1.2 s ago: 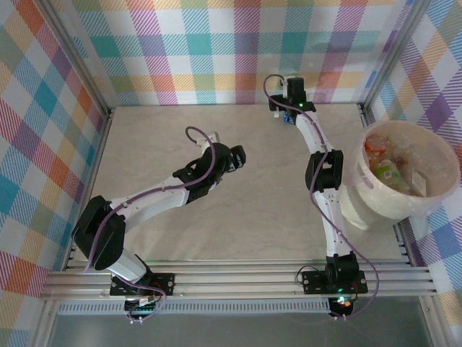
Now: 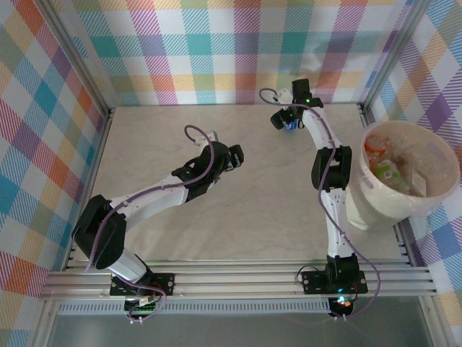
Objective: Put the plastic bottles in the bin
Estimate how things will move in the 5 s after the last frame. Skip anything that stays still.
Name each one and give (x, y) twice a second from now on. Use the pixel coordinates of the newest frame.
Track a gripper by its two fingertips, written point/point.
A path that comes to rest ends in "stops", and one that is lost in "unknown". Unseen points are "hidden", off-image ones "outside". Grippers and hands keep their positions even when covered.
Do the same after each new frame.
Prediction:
clear bottle with blue label: (293, 125) (293, 133) (293, 140) (295, 136) (322, 122) hidden hidden hidden (414, 171) stops
robot's left gripper: (210, 157)/(235, 149) (210, 157)/(234, 150) (213, 164)/(236, 157) (214, 167)/(238, 163) (236, 156)/(256, 162) (227, 154)/(248, 154) (197, 156)/(223, 151) (147, 159)/(175, 148) (110, 186)/(135, 172) (136, 180)/(161, 174) (141, 175)/(166, 170)
robot's right gripper: (277, 120)/(293, 107) (281, 144)/(294, 132) (289, 153)/(300, 144) (288, 150)/(297, 145) (303, 113)/(318, 107) (389, 140)/(410, 140) (390, 156)/(421, 158) (363, 129)/(396, 133) (294, 137)/(318, 137) (301, 172)/(324, 172) (304, 168)/(326, 167)

